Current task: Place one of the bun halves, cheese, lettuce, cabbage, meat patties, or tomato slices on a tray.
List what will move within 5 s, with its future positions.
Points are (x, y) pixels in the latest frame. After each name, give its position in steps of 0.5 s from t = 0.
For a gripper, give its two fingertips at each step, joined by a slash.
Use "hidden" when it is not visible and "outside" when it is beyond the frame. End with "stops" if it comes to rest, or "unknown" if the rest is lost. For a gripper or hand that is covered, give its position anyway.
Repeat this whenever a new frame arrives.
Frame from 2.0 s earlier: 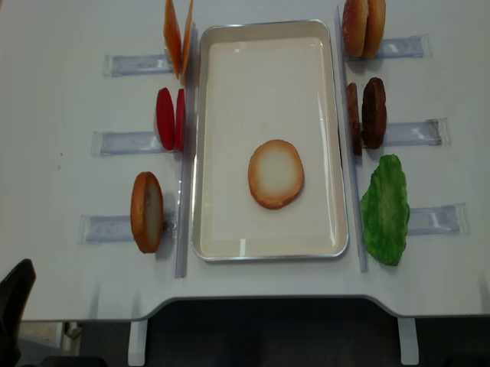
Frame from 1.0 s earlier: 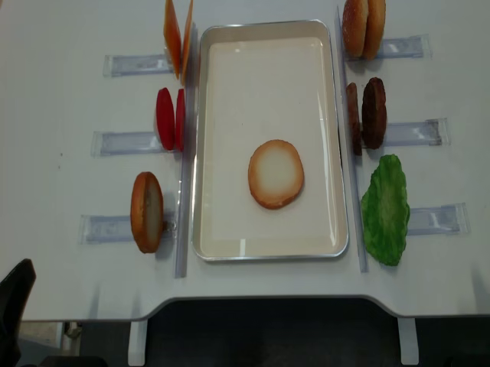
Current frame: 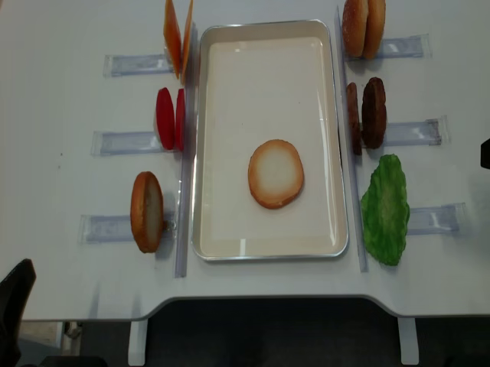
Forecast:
green lettuce leaf: (389, 206) (389, 206) (389, 206) (389, 206) (389, 206) (389, 206) (389, 206) (389, 206) (393, 201) (392, 178) (322, 159)
right black gripper: outside outside (422, 175)/(442, 185) (393, 185)/(408, 191) (386, 186)/(399, 190) (383, 187)/(395, 190) (384, 195)/(397, 197) (392, 197)/(400, 199) (397, 190)/(403, 192) (398, 158)/(404, 160) (331, 146)/(337, 148)

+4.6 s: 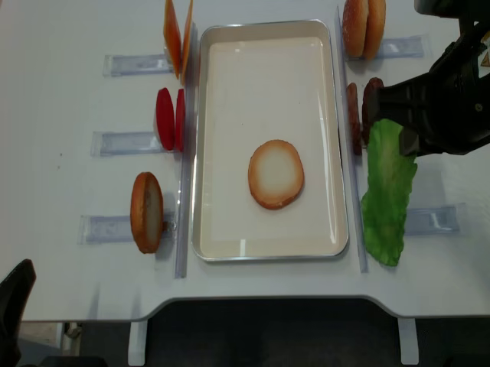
green lettuce leaf: (391, 173) (307, 156) (283, 162) (259, 167) (243, 171) (249, 171) (261, 171) (268, 168) (270, 167) (277, 167) (277, 167)
right black gripper: (398, 150)/(404, 152) (317, 145)/(322, 148) (291, 149)/(296, 151) (265, 153)/(271, 155) (247, 155)/(253, 157) (254, 154)/(260, 156) (269, 152)/(274, 154) (278, 150)/(283, 152) (277, 148)/(283, 151) (287, 151)/(298, 151) (304, 132)/(315, 132)

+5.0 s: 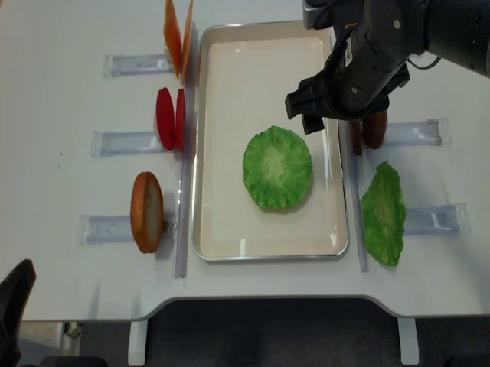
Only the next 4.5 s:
right black gripper: (305, 131)/(316, 130) (349, 105)/(360, 104) (442, 74)/(450, 72) outside outside outside outside outside outside outside

